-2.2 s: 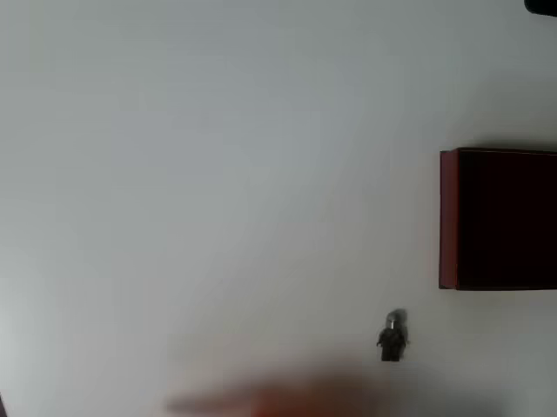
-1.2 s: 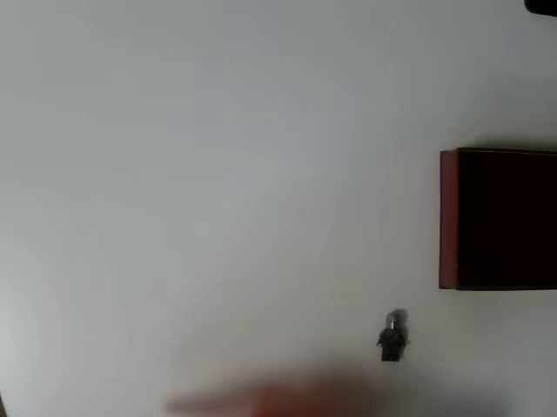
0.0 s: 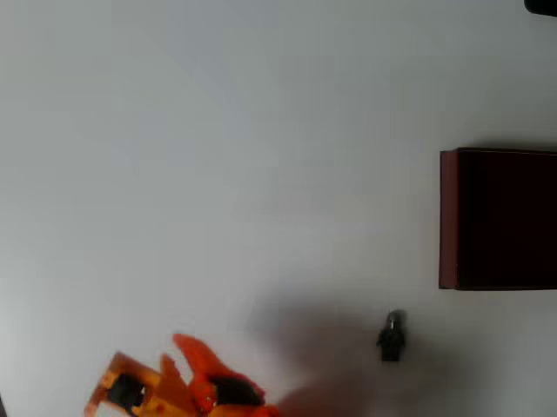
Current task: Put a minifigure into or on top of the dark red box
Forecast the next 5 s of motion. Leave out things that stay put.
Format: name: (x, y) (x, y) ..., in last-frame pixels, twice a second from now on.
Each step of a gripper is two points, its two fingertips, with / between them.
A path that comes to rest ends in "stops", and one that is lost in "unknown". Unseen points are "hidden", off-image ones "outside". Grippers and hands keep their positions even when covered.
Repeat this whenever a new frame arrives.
gripper: (168, 353)/(175, 339) (255, 334)/(310, 308) (338, 338)/(397, 333) (356, 327)/(411, 323) (360, 335)/(413, 338) (385, 352)/(437, 358) (367, 356)/(419, 360) (360, 357)/(406, 358) (362, 352)/(402, 352) (366, 351)/(389, 351) (365, 353)/(375, 352)

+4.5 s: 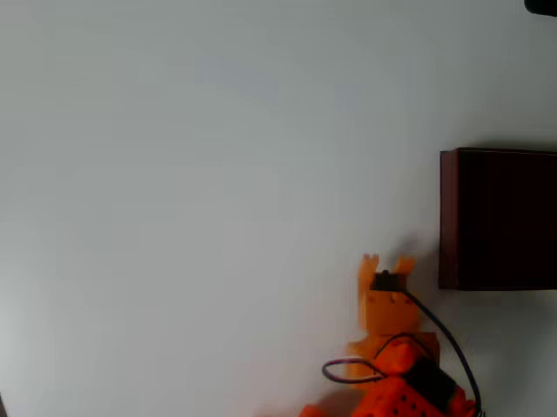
gripper: (366, 351)/(389, 351) (365, 353)/(375, 352) (403, 329)/(413, 328) (488, 279)/(499, 278) (491, 265)/(525, 256) (384, 310)/(393, 302) (128, 361)/(128, 361) outside outside outside outside

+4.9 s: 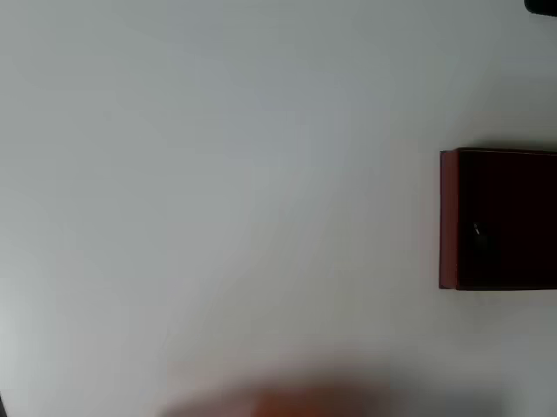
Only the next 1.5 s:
gripper: outside (149, 398)/(149, 398) stops

